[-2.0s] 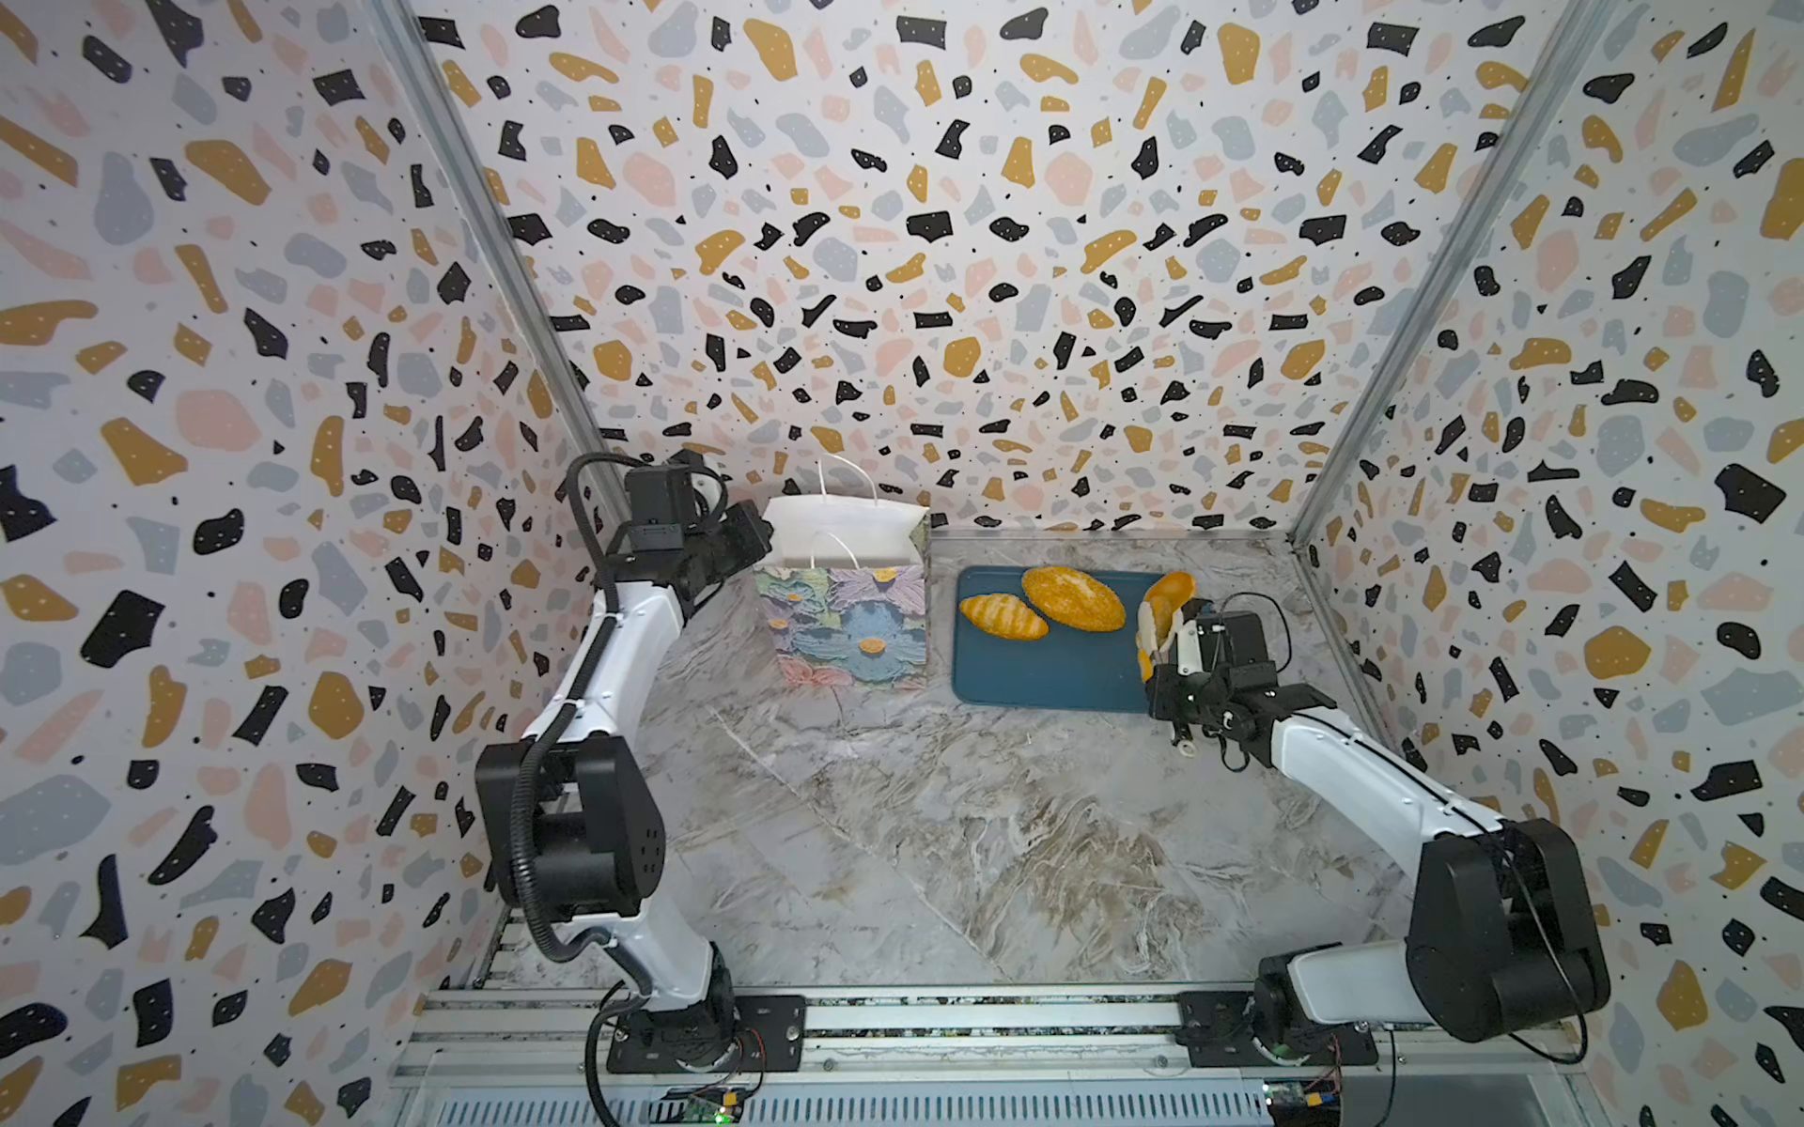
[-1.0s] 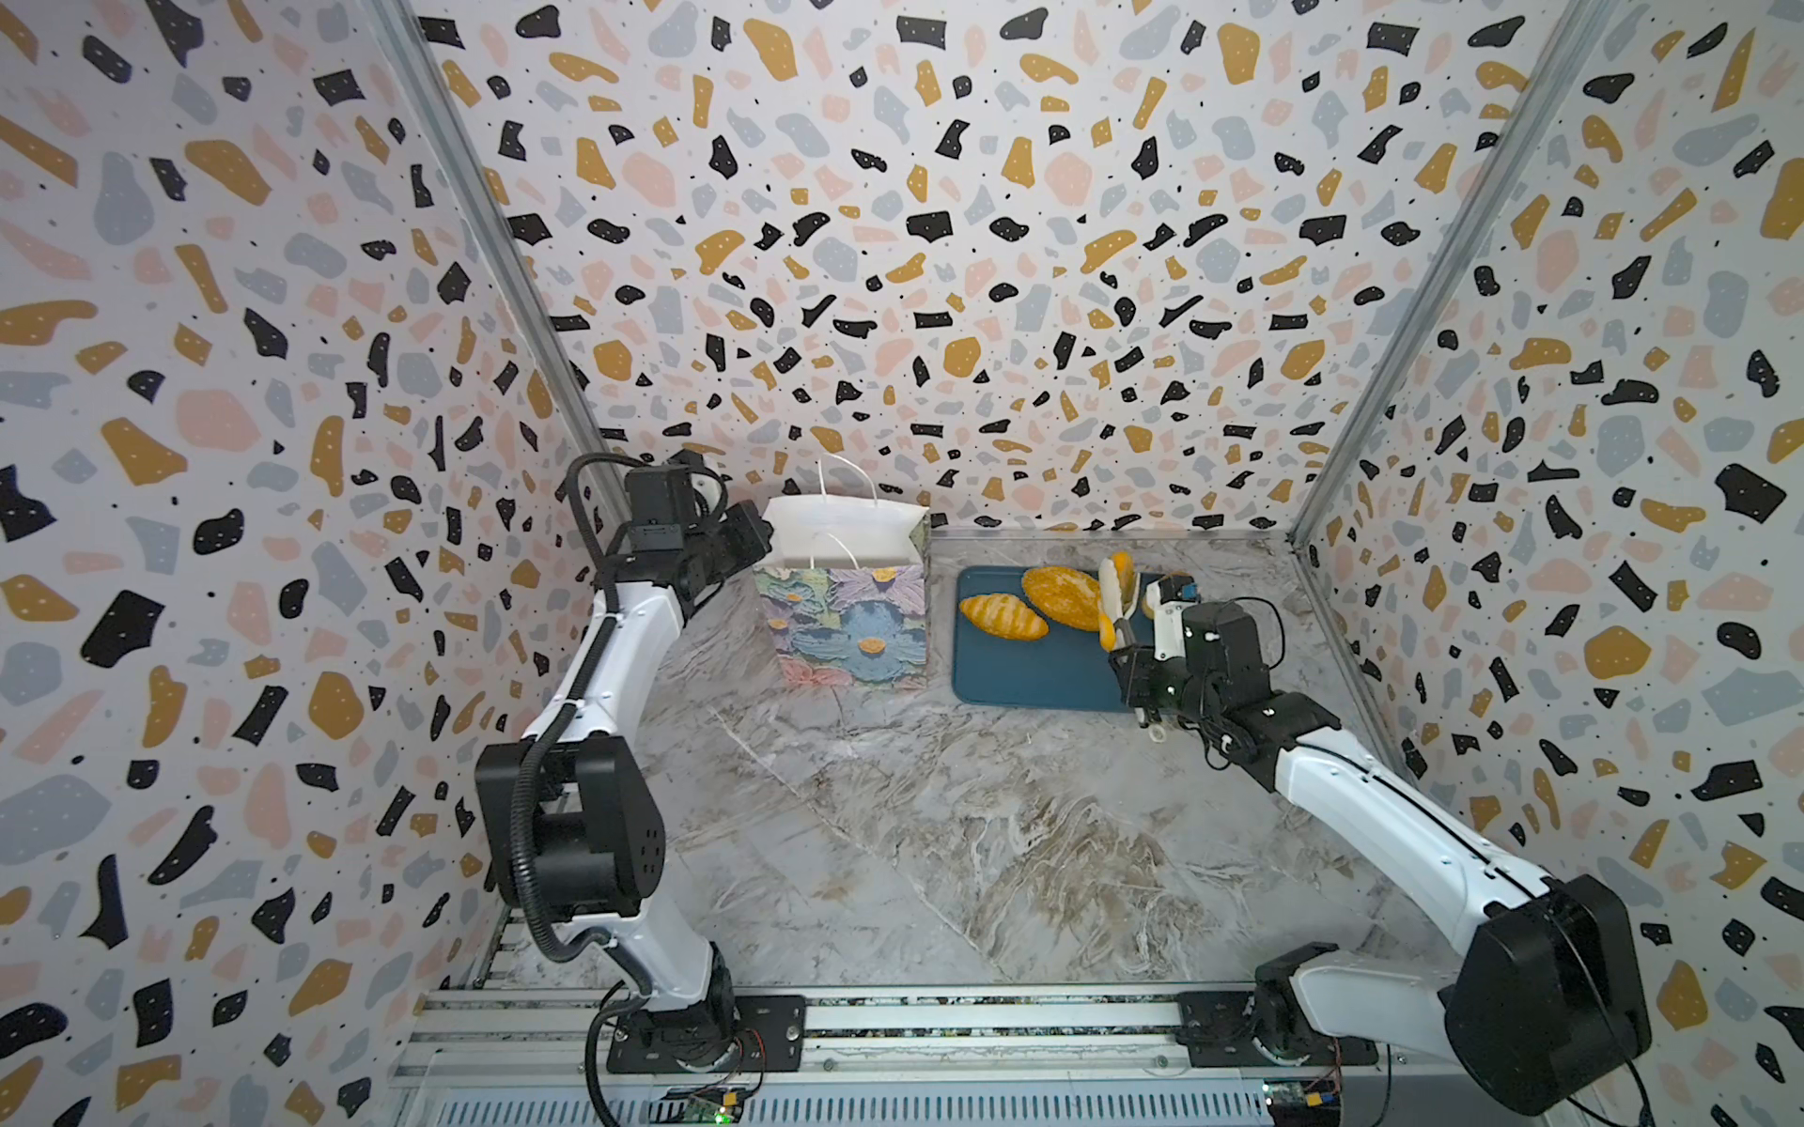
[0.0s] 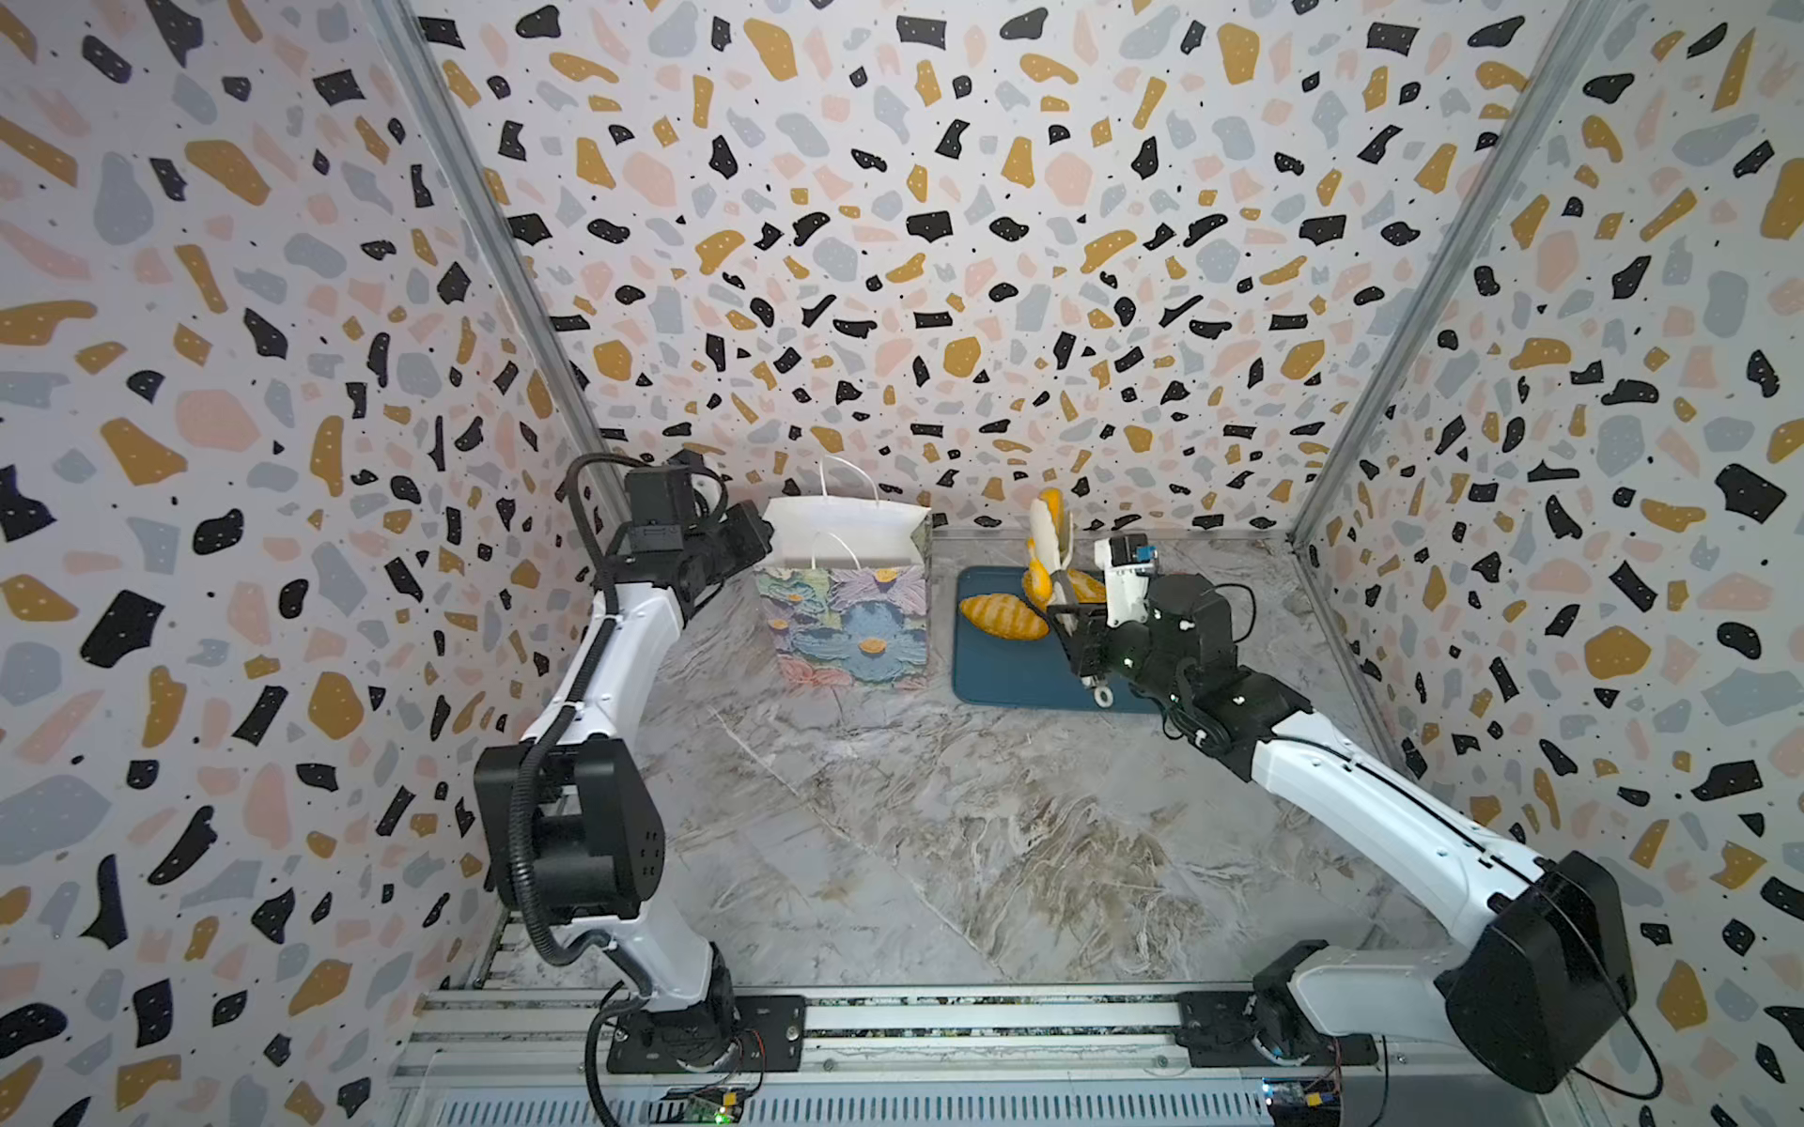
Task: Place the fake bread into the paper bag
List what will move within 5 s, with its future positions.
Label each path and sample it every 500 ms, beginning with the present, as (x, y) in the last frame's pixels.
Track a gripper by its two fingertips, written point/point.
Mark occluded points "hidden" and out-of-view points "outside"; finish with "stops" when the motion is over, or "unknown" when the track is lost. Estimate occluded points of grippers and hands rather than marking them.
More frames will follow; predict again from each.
flat orange bread piece: (1046, 544) (993, 502) (949, 483) (913, 483) (874, 487) (837, 487) (835, 541) hidden hidden hidden hidden
white-tipped tongs: (1071, 594) (1023, 552) (983, 534) (951, 534) (916, 538) (885, 538) (873, 538) (871, 538) (907, 536) (1012, 535) (1061, 544)
robot's right gripper: (1047, 611)/(1060, 610) (998, 572)/(1011, 569) (957, 559)/(969, 555) (931, 552)/(943, 548) (896, 561)/(907, 556) (864, 558)/(876, 551) (852, 562)/(876, 546) (852, 566)/(881, 547) (882, 553)/(913, 533) (982, 561)/(1016, 546) (1038, 556)/(1073, 545)

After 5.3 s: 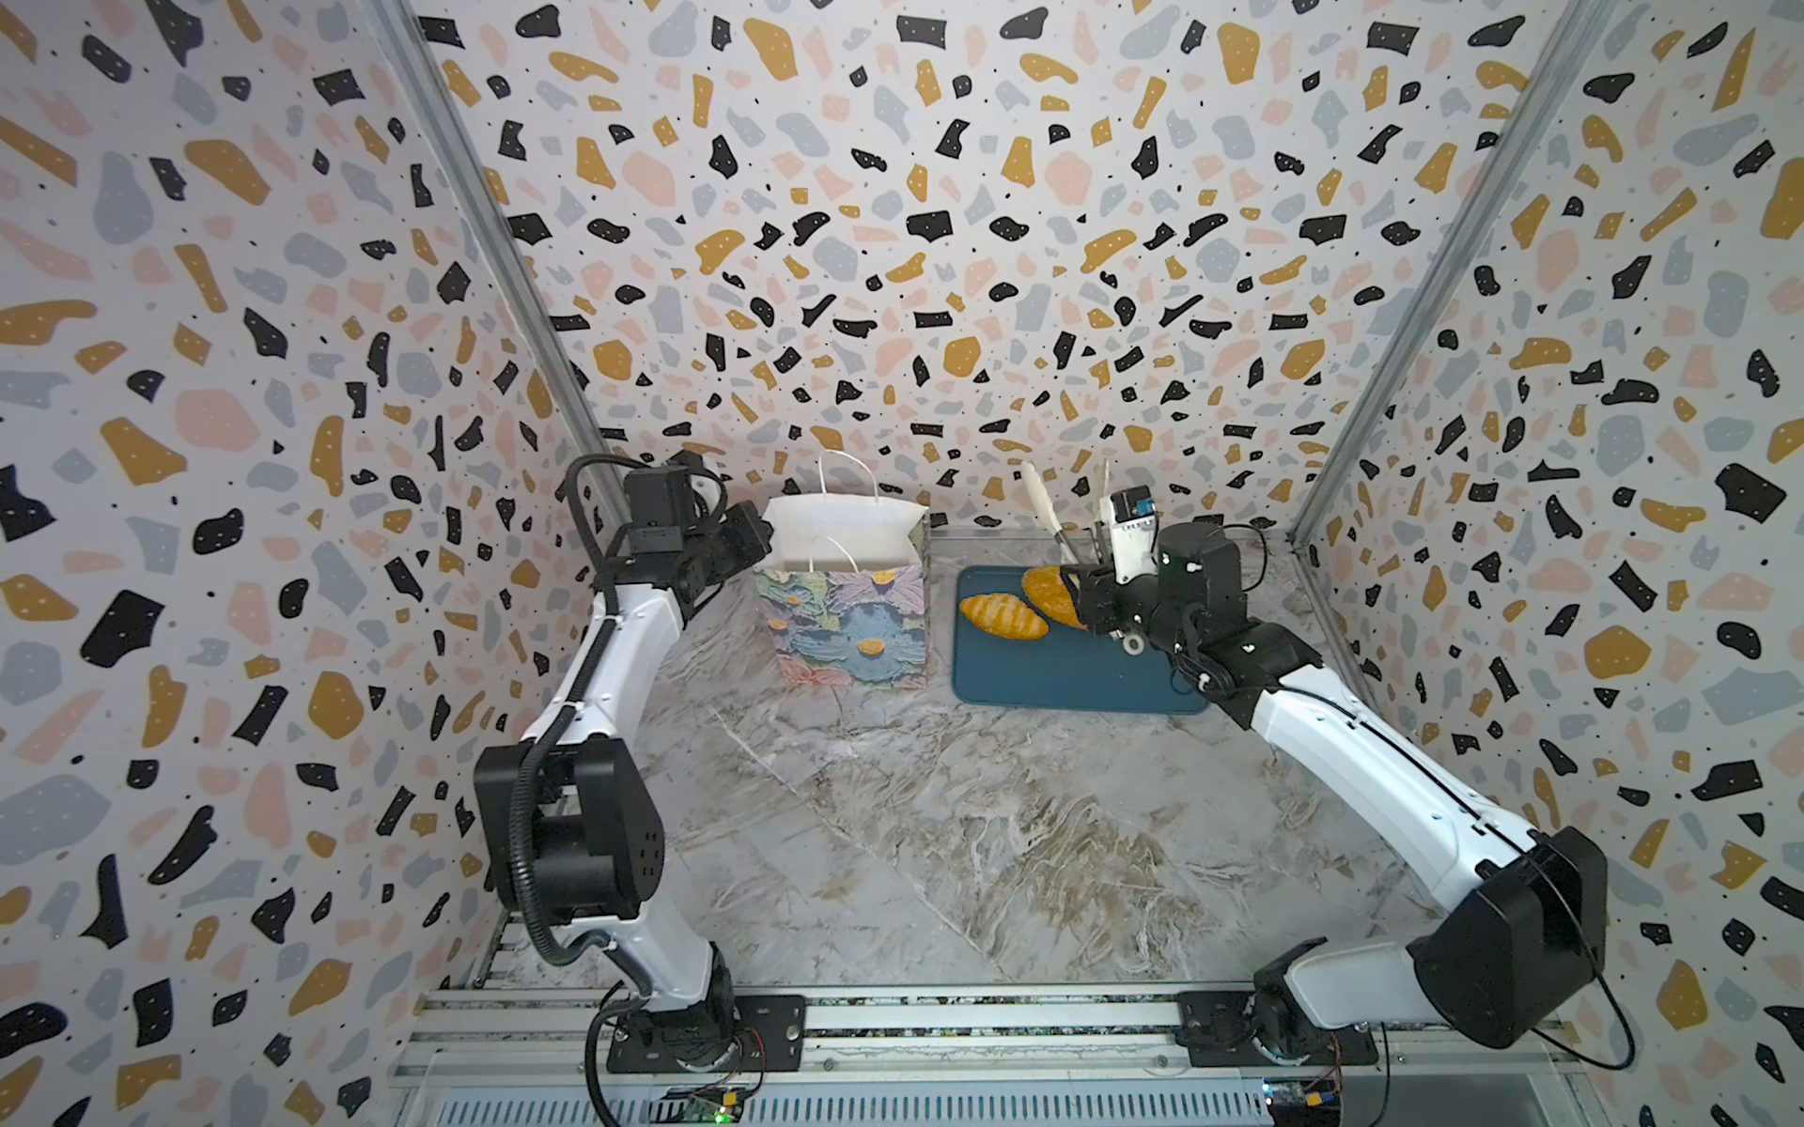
white-tipped tongs: (1094, 549) (1120, 572) (1147, 590) (1174, 604) (1185, 611) stops
robot's right gripper: (1065, 570)/(1099, 562) (1089, 594)/(1123, 589) (1124, 604)/(1158, 603) (1151, 623)/(1185, 627) (1162, 640)/(1196, 646) (1170, 628)/(1206, 636) (1174, 629)/(1209, 637) (1173, 628)/(1207, 635) (1169, 627)/(1197, 632) (1173, 631)/(1188, 634) (1172, 639)/(1185, 642)

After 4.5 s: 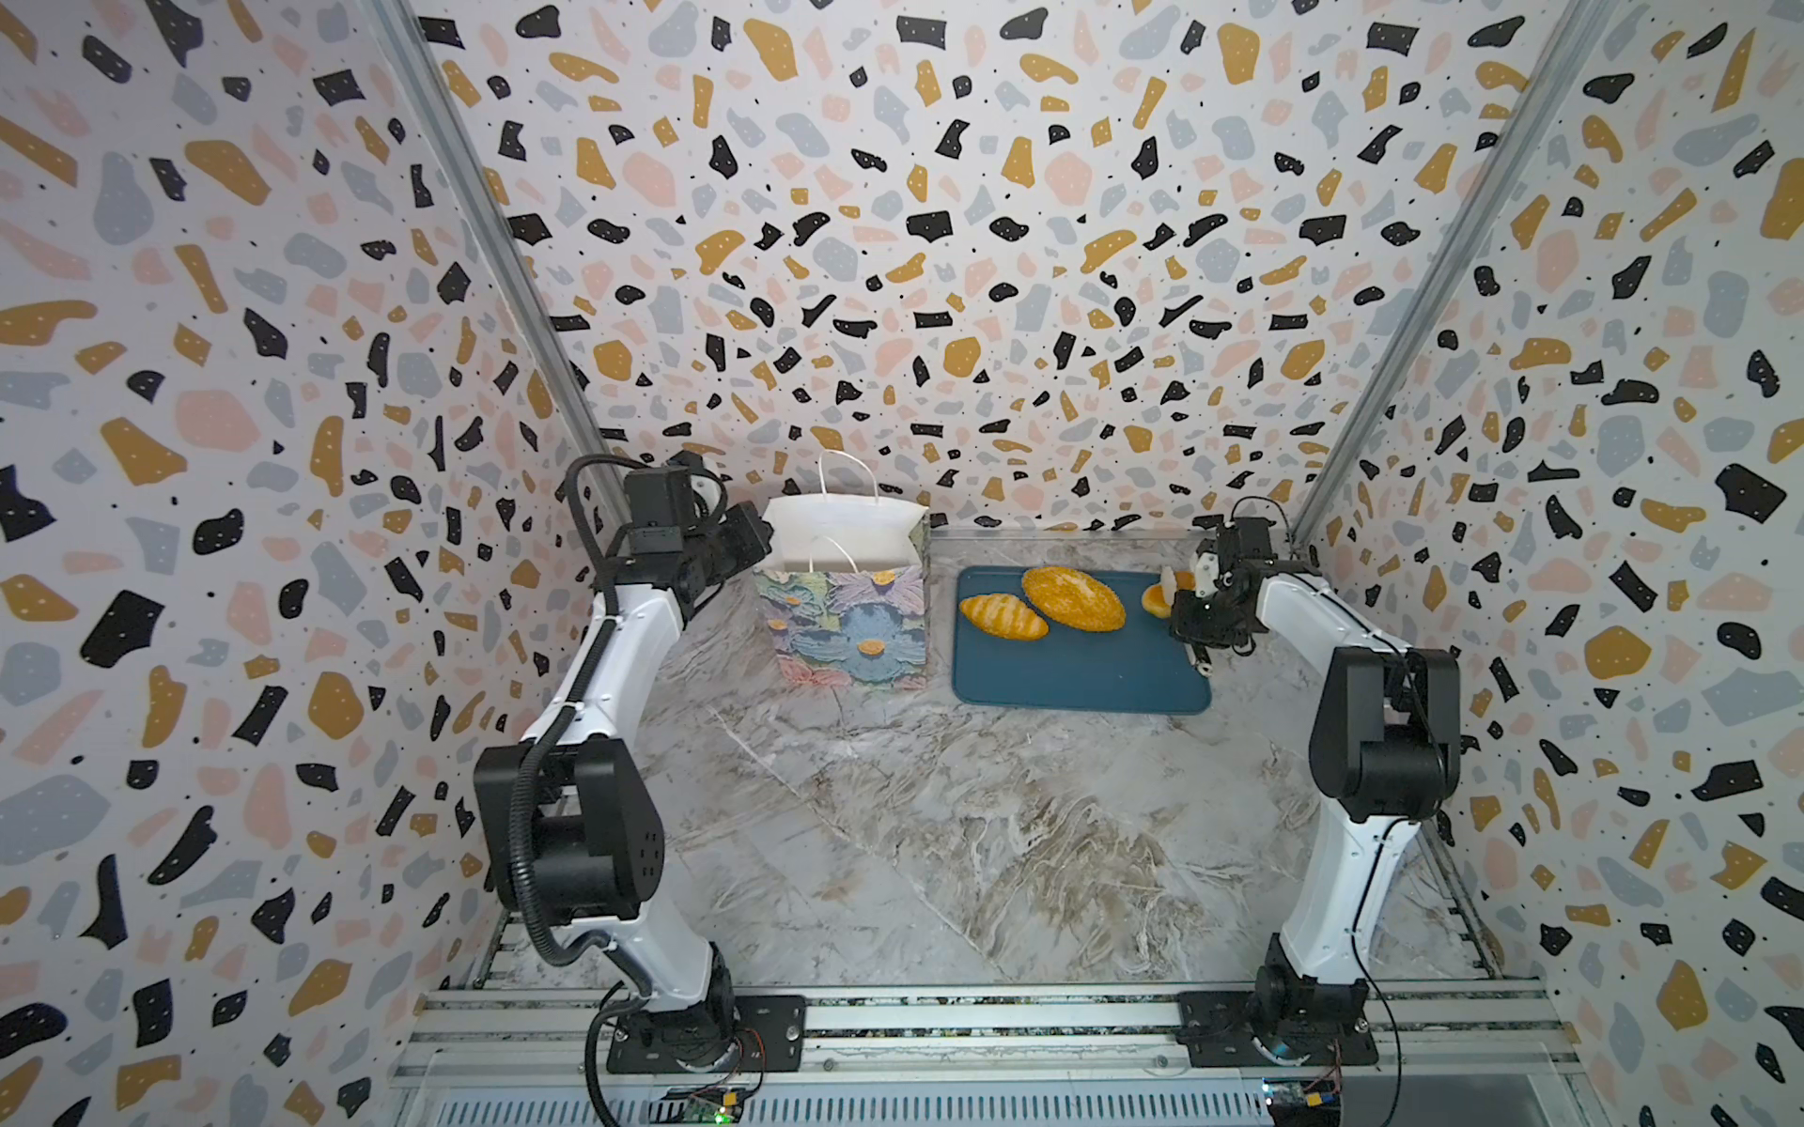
small orange bread wedge: (1167, 594) (1167, 597) (1160, 578) (1133, 545) (1085, 515) (1038, 486) (985, 468) (916, 481) (871, 493) hidden hidden
white-tipped tongs: (1184, 611) (1187, 620) (1180, 608) (1156, 585) (1112, 562) (1069, 540) (1020, 526) (959, 535) (917, 542) (901, 546) (885, 550)
robot's right gripper: (1173, 631)/(1188, 634) (1172, 639)/(1185, 642) (1162, 627)/(1175, 630) (1139, 603)/(1152, 606) (1098, 589)/(1112, 590) (1054, 563)/(1068, 562) (1002, 546)/(1016, 544) (938, 561)/(953, 556) (896, 574)/(910, 568) (874, 590)/(889, 584) (868, 594)/(894, 584)

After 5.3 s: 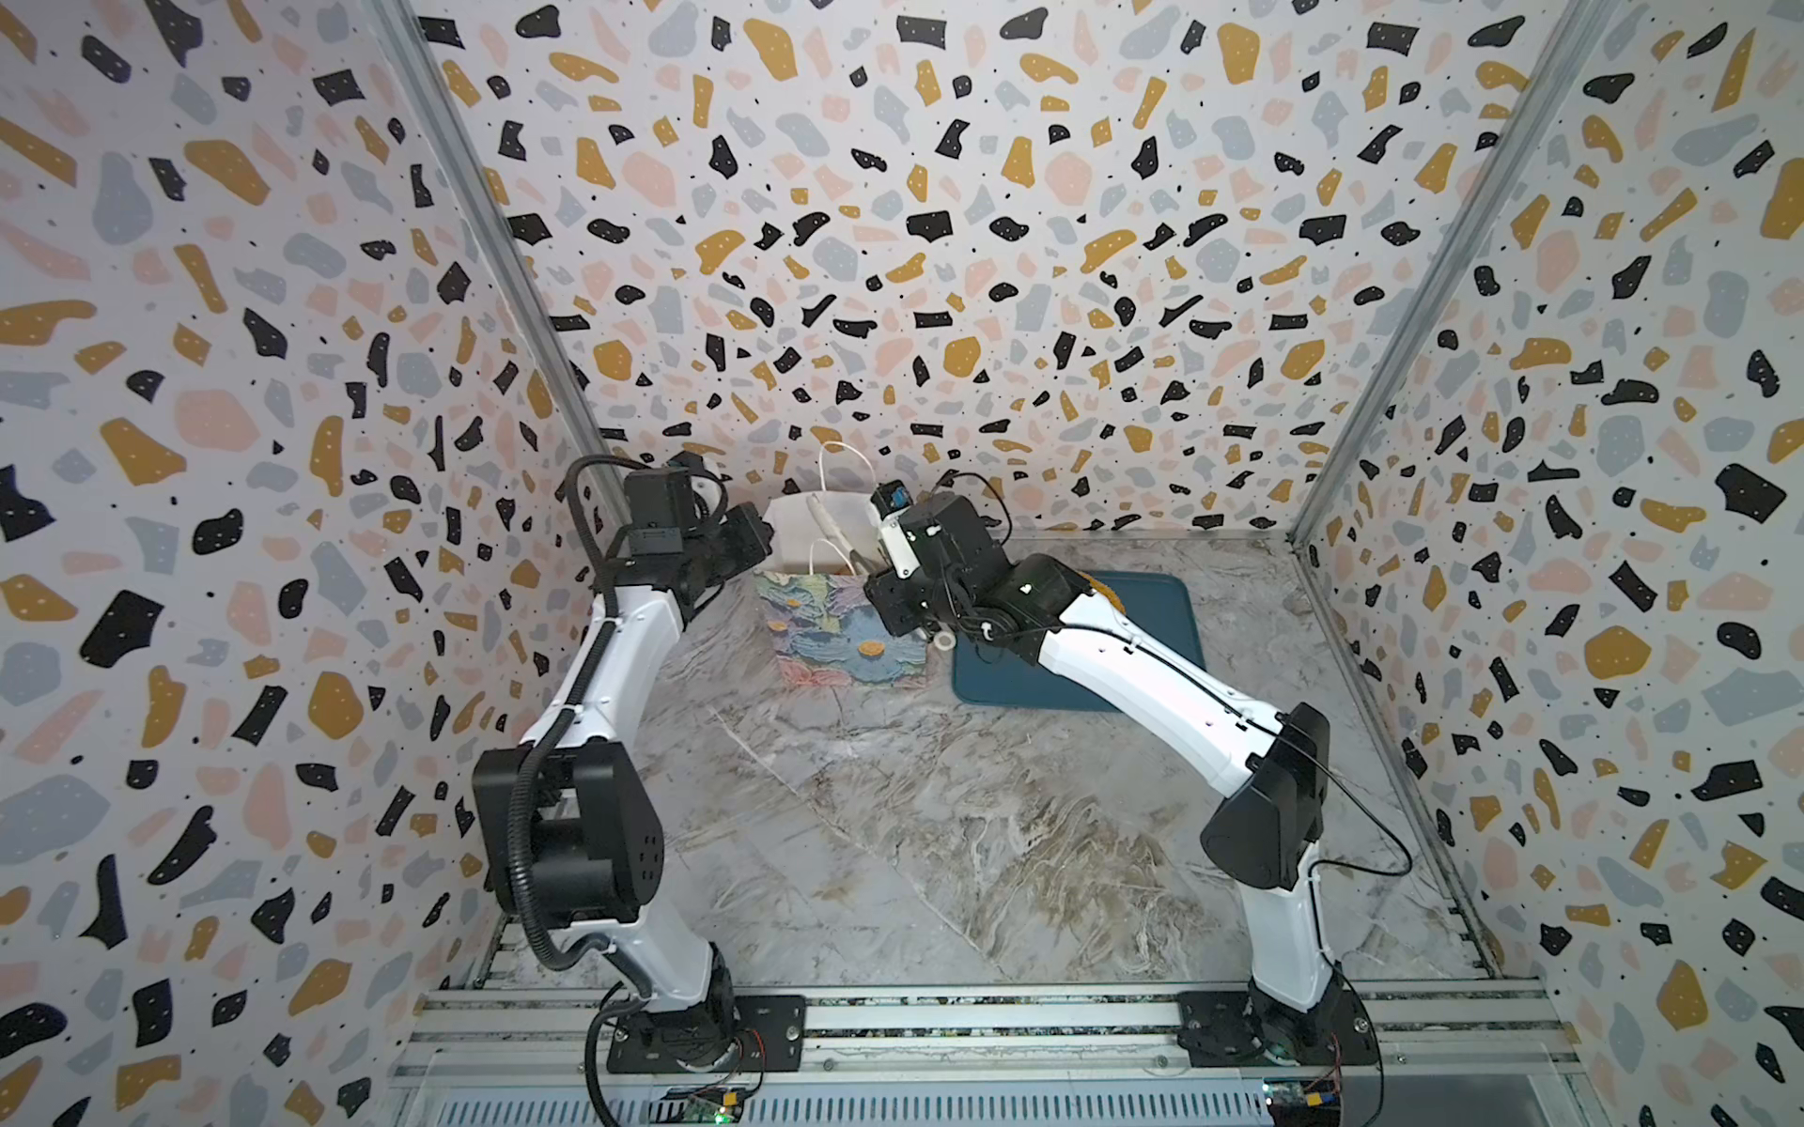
white-tipped tongs: (877, 552) (920, 555) (974, 558) (1068, 561) (1071, 592) (1100, 592) (1123, 596) (1129, 603) (1128, 608) (1118, 609) (1112, 609)
robot's right gripper: (866, 590)/(895, 577) (884, 583)/(914, 569) (972, 582)/(1005, 569) (1049, 585)/(1082, 573) (1060, 620)/(1089, 602) (1101, 616)/(1129, 594) (1128, 625)/(1152, 600) (1140, 639)/(1162, 615) (1136, 633)/(1159, 607) (1126, 637)/(1148, 611) (1119, 637)/(1141, 611)

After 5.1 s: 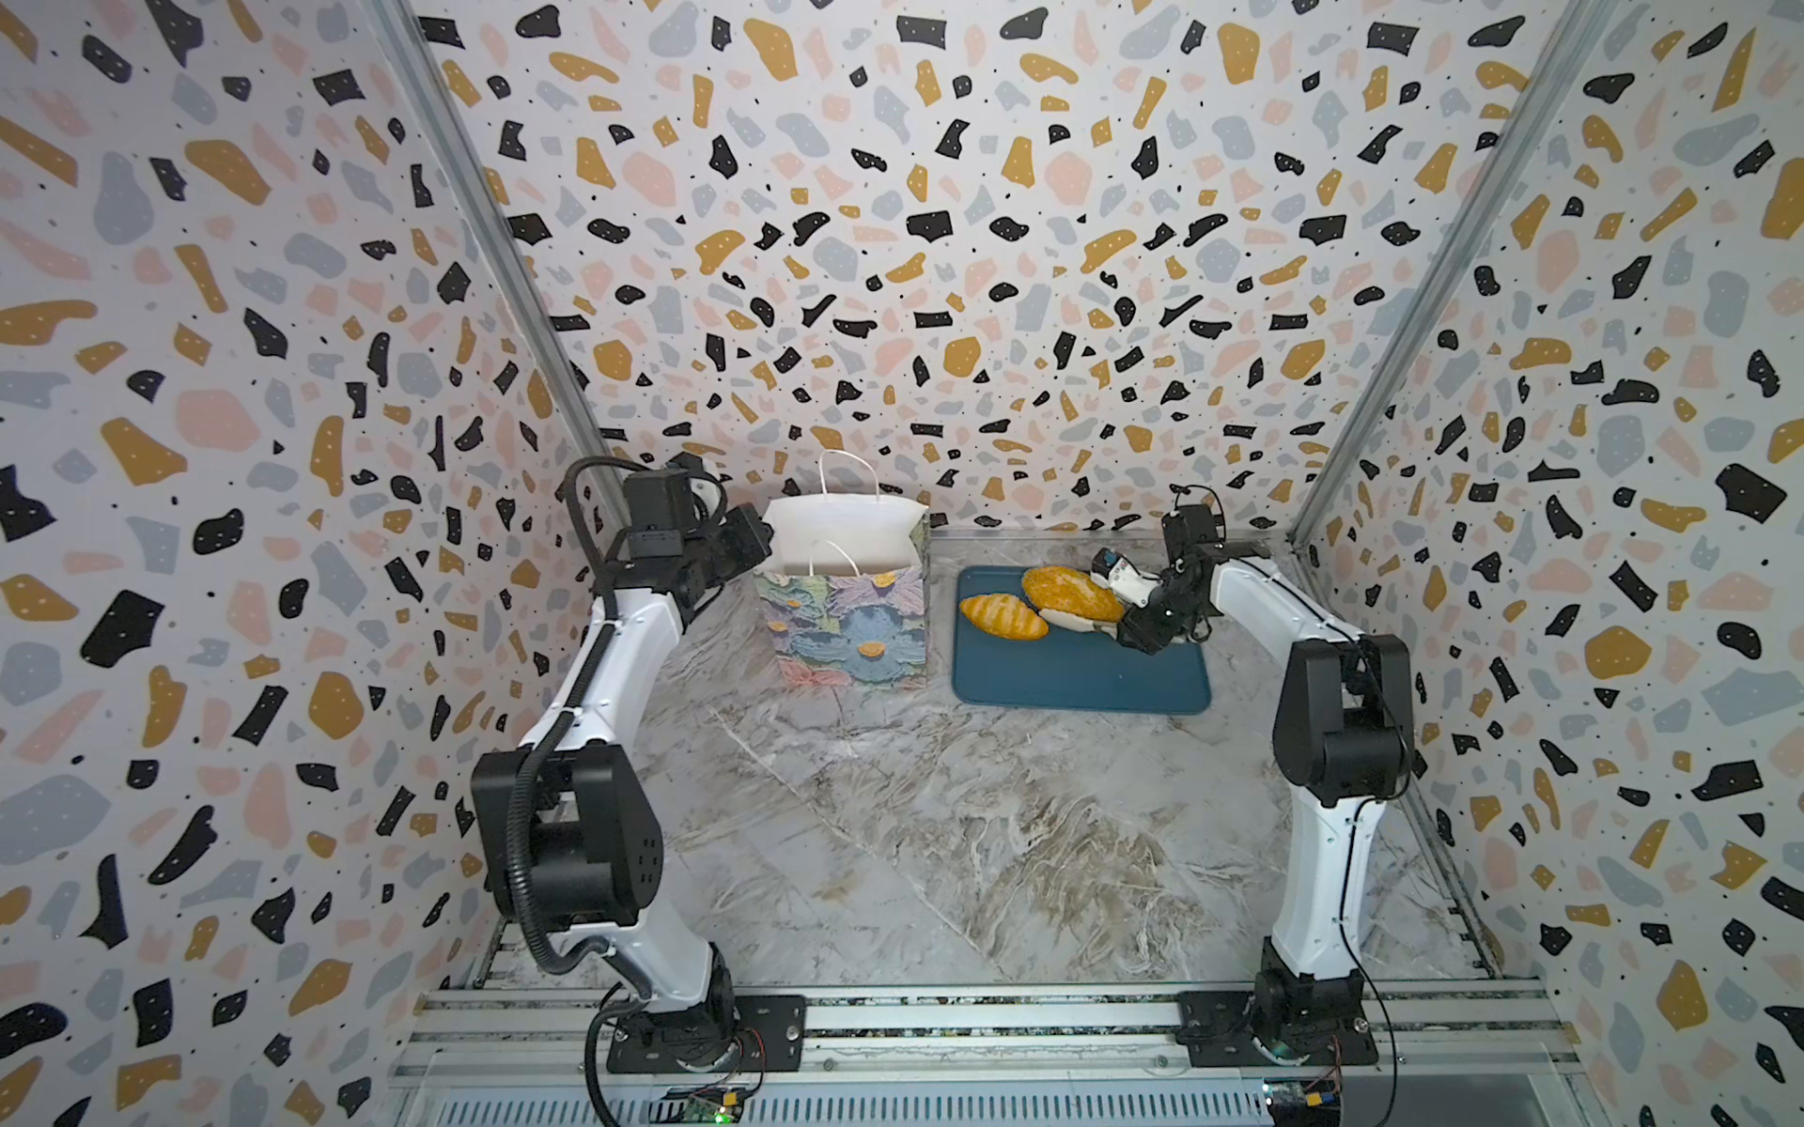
large oval bread loaf: (1074, 597) (1074, 597) (1076, 605) (1085, 612) (1090, 612) (1077, 596) (1057, 573) (1035, 543) (1006, 526) (977, 501) (928, 484)
white-tipped tongs: (1111, 609) (1113, 611) (1117, 621) (1122, 632) (1120, 641) (1102, 637) (1082, 623) (1064, 604) (1040, 593) (1017, 576) (977, 560)
robot's right gripper: (1119, 641)/(1140, 615) (1120, 638)/(1133, 621) (1118, 649)/(1131, 633) (1124, 661)/(1140, 649) (1112, 671)/(1131, 664) (1084, 666)/(1103, 662) (1061, 635)/(1080, 632) (1047, 623)/(1066, 619) (1024, 617)/(1043, 610) (1001, 602)/(1019, 593) (959, 586)/(976, 575)

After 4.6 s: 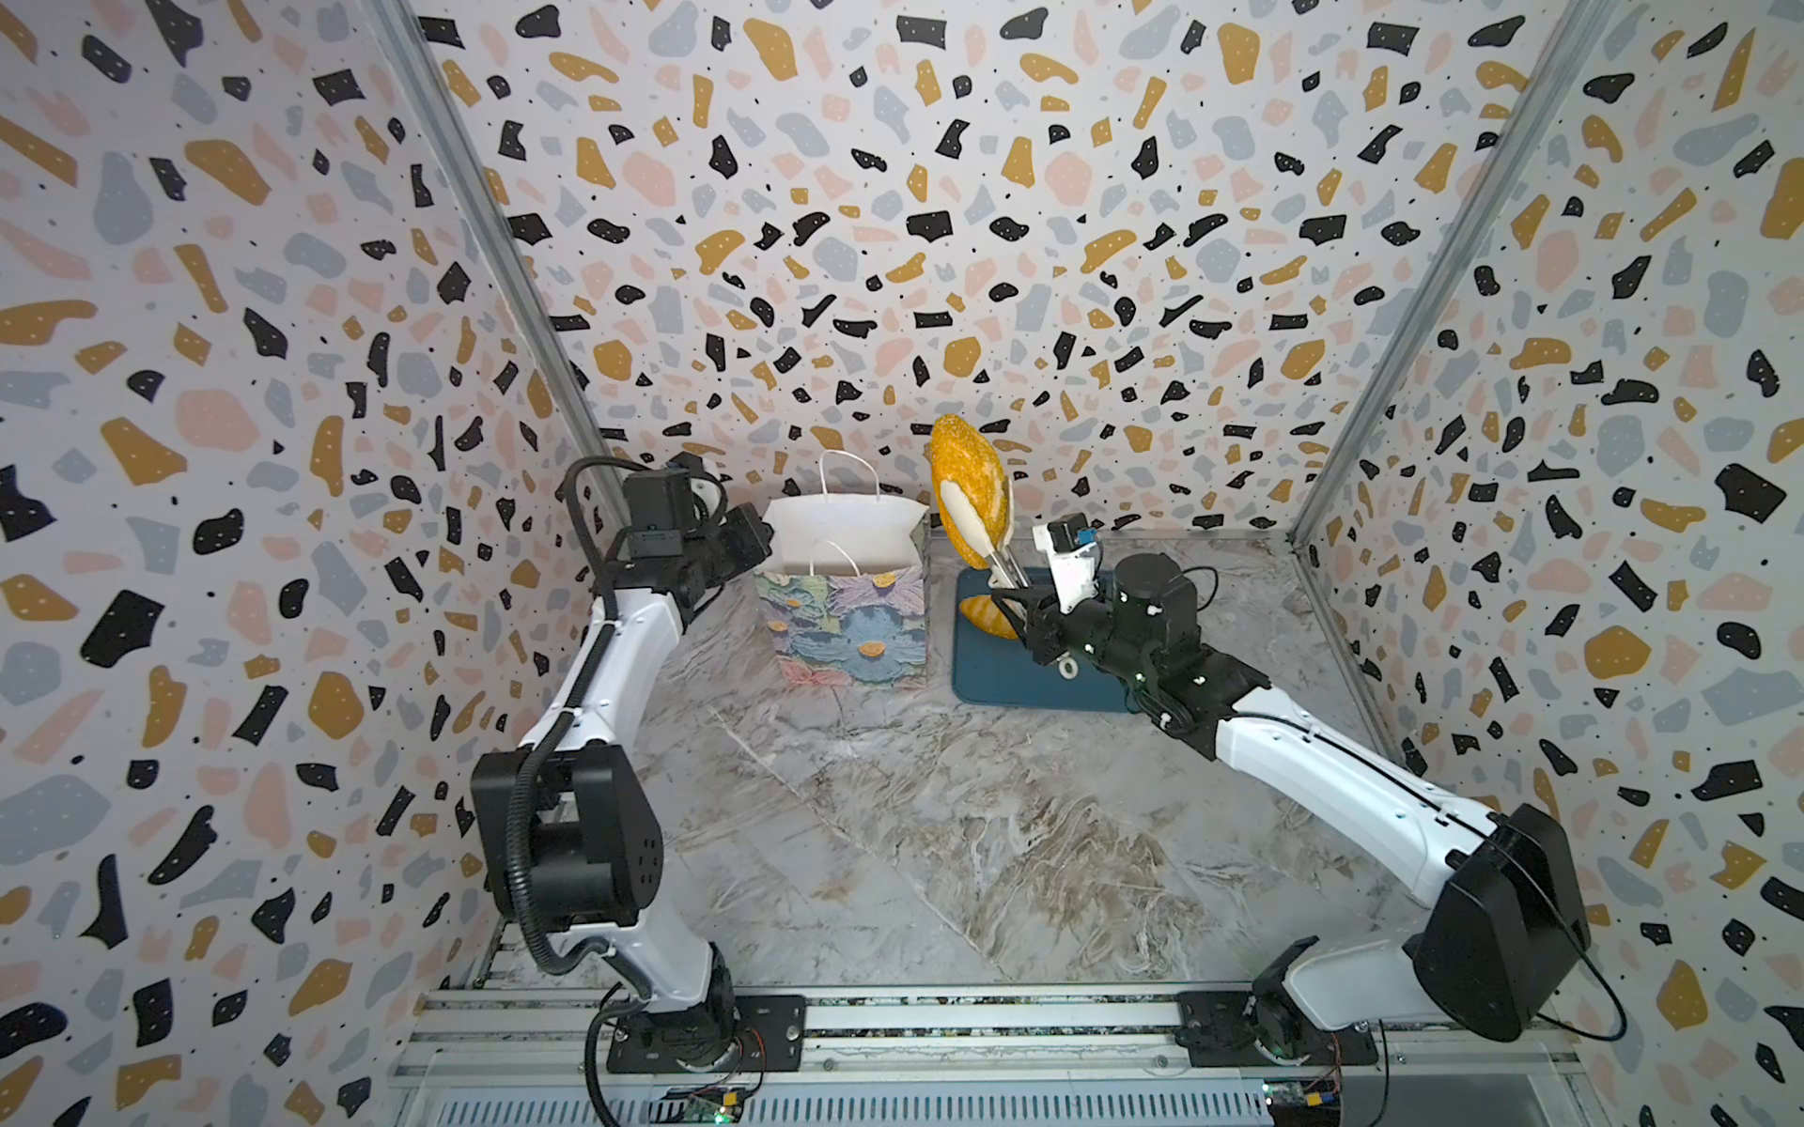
large oval bread loaf: (970, 490) (912, 481) (863, 478) (835, 481) (832, 515) (837, 558) hidden hidden hidden hidden hidden
white-tipped tongs: (1012, 569) (963, 557) (919, 550) (893, 548) (881, 554) (880, 557) (904, 546) (947, 544) (1021, 551) (1054, 579) (1053, 606)
robot's right gripper: (992, 593)/(1010, 584) (946, 583)/(963, 571) (903, 577)/(919, 564) (881, 578)/(897, 564) (872, 586)/(894, 566) (873, 588)/(904, 560) (894, 571)/(928, 541) (942, 584)/(976, 556) (1005, 572)/(1043, 546) (1036, 609)/(1074, 583) (1044, 638)/(1079, 611)

